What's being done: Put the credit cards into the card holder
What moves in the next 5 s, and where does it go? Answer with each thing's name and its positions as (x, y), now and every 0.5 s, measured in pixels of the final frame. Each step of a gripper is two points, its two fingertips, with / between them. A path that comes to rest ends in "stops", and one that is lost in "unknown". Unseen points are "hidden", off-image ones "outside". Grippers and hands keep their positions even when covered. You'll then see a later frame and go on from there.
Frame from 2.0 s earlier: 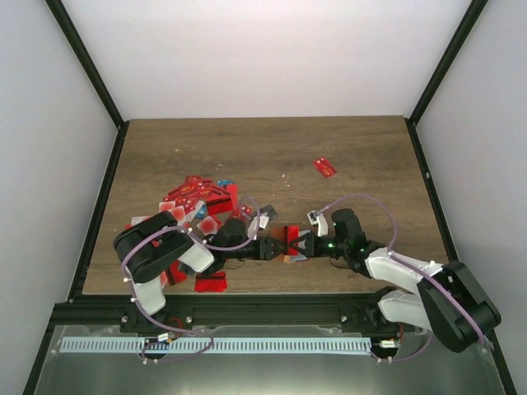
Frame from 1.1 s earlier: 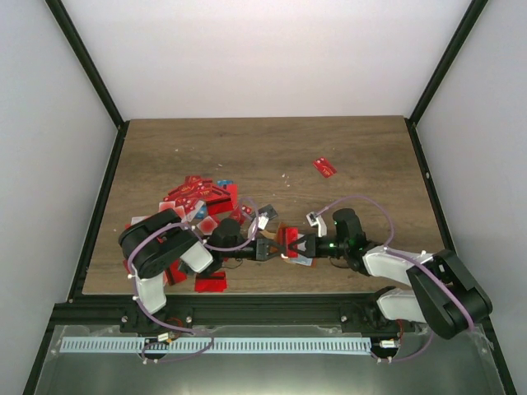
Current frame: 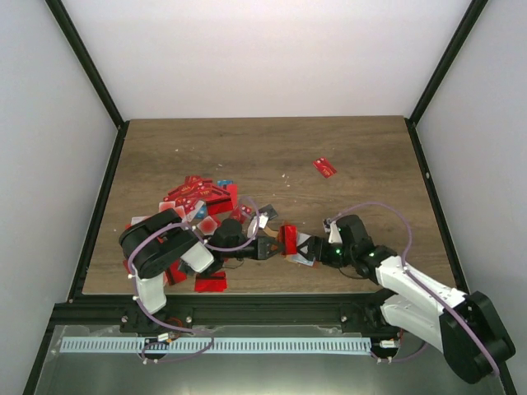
red card with black stripe: (288, 239) (287, 240) (287, 242) (286, 241) (284, 240) (270, 235) (268, 235) (264, 230) (263, 232) (268, 226) (283, 228)
robot's left gripper: (285, 246)/(285, 246) (284, 247)/(284, 247) (282, 249)/(282, 249) (282, 249)/(282, 249) (281, 246)/(281, 246) (266, 244)/(266, 244) (267, 244)/(267, 244) (263, 234)/(263, 234) (260, 241)/(260, 241) (266, 235)/(266, 235) (278, 231)/(278, 231)
robot's right gripper: (297, 249)/(314, 254) (294, 249)/(310, 255) (290, 247)/(306, 251) (288, 245)/(306, 248) (284, 243)/(302, 246) (272, 231)/(290, 234) (270, 233)/(287, 235) (270, 233)/(281, 234) (272, 234)/(274, 235) (276, 243)/(276, 243) (283, 244)/(283, 244)

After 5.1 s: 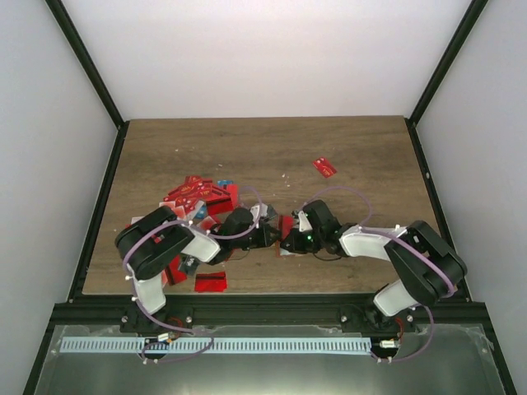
red card with black stripe: (286, 229) (289, 230) (290, 231) (292, 233) (292, 235) (292, 237) (294, 242) (296, 245) (299, 247) stops
robot's left gripper: (281, 233)/(281, 233) (285, 234)/(285, 234) (286, 236)/(286, 236) (288, 237)/(288, 237) (286, 239)/(286, 239) (289, 241)/(289, 241) (290, 244)/(290, 244) (291, 249)/(291, 249) (294, 251)/(294, 251) (295, 255)/(296, 254) (296, 253)/(301, 252)
robot's right gripper: (281, 245)/(281, 245) (286, 236)/(288, 236) (306, 229)/(314, 230) (314, 237)/(321, 238) (312, 239)/(318, 241) (311, 243)/(316, 245) stops

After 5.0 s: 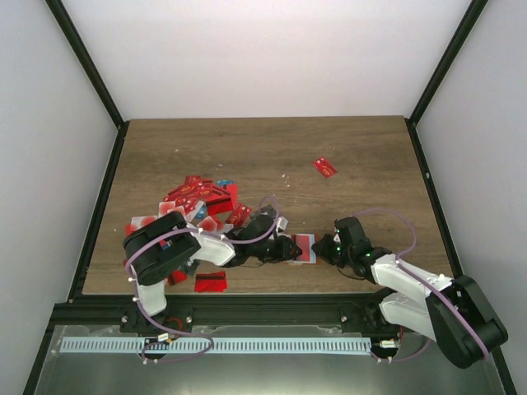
robot's left gripper: (296, 253)/(301, 252) (291, 248)/(299, 247) (289, 247)/(296, 247) (289, 245)/(296, 246) (290, 245)/(295, 245) (292, 246)/(299, 247) (289, 246)/(306, 250) (287, 239)/(301, 243) (291, 240)/(294, 241) (291, 240)/(291, 240) (290, 243)/(290, 243)
robot's right gripper: (312, 247)/(315, 248) (311, 249)/(314, 251) (313, 250)/(316, 252) (313, 250)/(315, 251) (312, 248)/(314, 249) (313, 246)/(315, 247) (313, 245)/(316, 246) (312, 237)/(317, 238) (304, 237)/(309, 238) stops

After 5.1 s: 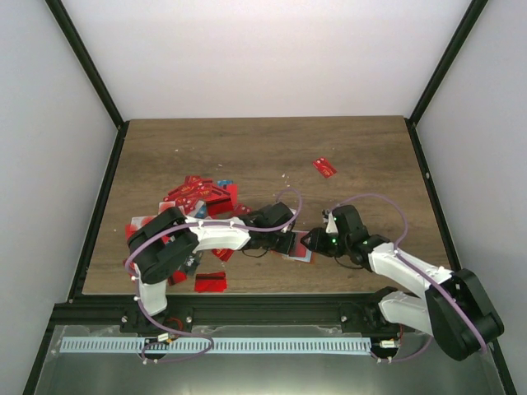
red card with black stripe: (300, 244) (301, 244) (301, 244) (301, 244) (301, 244) (302, 245) (303, 247) (297, 249) (291, 249) (279, 247) (264, 242)
brown card holder with clear sleeves: (294, 245) (295, 245) (295, 245) (295, 245) (295, 246) (296, 246) (300, 248) (300, 249) (300, 249) (289, 248) (275, 246)
robot's left gripper: (291, 243)/(291, 243) (291, 243)/(291, 243) (292, 243)/(292, 243) (292, 243)/(292, 243) (293, 243)/(293, 243) (294, 243)/(294, 243) (299, 247)/(299, 247) (289, 234)/(289, 234) (234, 233)/(245, 233) (201, 240)/(219, 236) (191, 232)/(206, 226)
robot's right gripper: (302, 240)/(309, 242) (302, 240)/(310, 243) (302, 242)/(310, 245) (303, 242)/(311, 245) (304, 242)/(312, 245) (302, 243)/(310, 246) (301, 240)/(309, 243) (294, 238)/(302, 240) (269, 238)/(278, 239) (253, 238)/(261, 238) (233, 225)/(242, 223)

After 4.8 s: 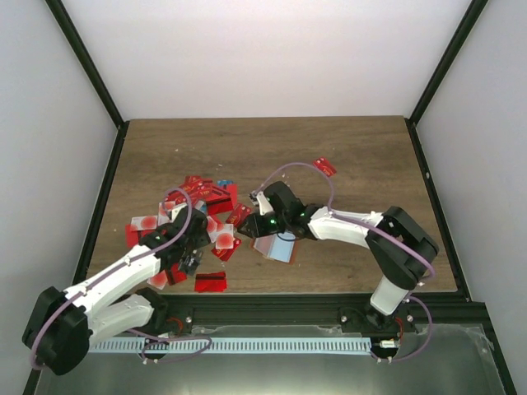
red card with gold lettering: (196, 181) (196, 181) (196, 181) (196, 181) (196, 181) (196, 181) (198, 182) (210, 183) (224, 183) (235, 194) (240, 229)
robot's left gripper: (189, 235)/(205, 230) (185, 223)/(199, 216) (186, 212)/(195, 204) (184, 184)/(187, 182) (184, 184)/(186, 182) (185, 183)/(187, 182) (185, 182)/(187, 181) (182, 189)/(186, 187) (173, 188)/(183, 182) (194, 179)/(206, 178) (224, 211)/(229, 217)
robot's right gripper: (238, 230)/(245, 228) (237, 227)/(255, 223) (219, 198)/(236, 193) (202, 193)/(216, 195) (200, 190)/(213, 196) (199, 187)/(211, 195) (204, 194)/(205, 194) (209, 194)/(209, 194) (223, 199)/(223, 199) (249, 197)/(249, 197) (253, 232)/(253, 232)

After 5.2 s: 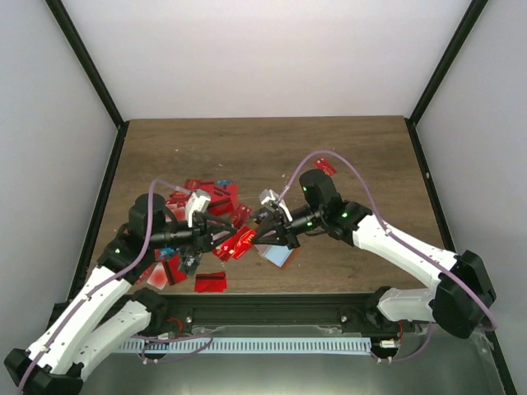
red card with gold lettering: (242, 243) (240, 248) (252, 247) (269, 244) (275, 239) (272, 237) (270, 239) stops
robot's left gripper: (232, 225)/(236, 231) (241, 245)/(241, 246) (245, 243)/(245, 243) (271, 240)/(271, 240) (278, 236)/(278, 236) (274, 233)/(274, 233) (273, 236)/(273, 236) stops
robot's right gripper: (252, 241)/(252, 241) (252, 247)/(252, 247) (251, 238)/(256, 225) (293, 227)/(308, 230) (294, 241)/(305, 244) (288, 247)/(294, 249) (287, 251)/(292, 253) stops

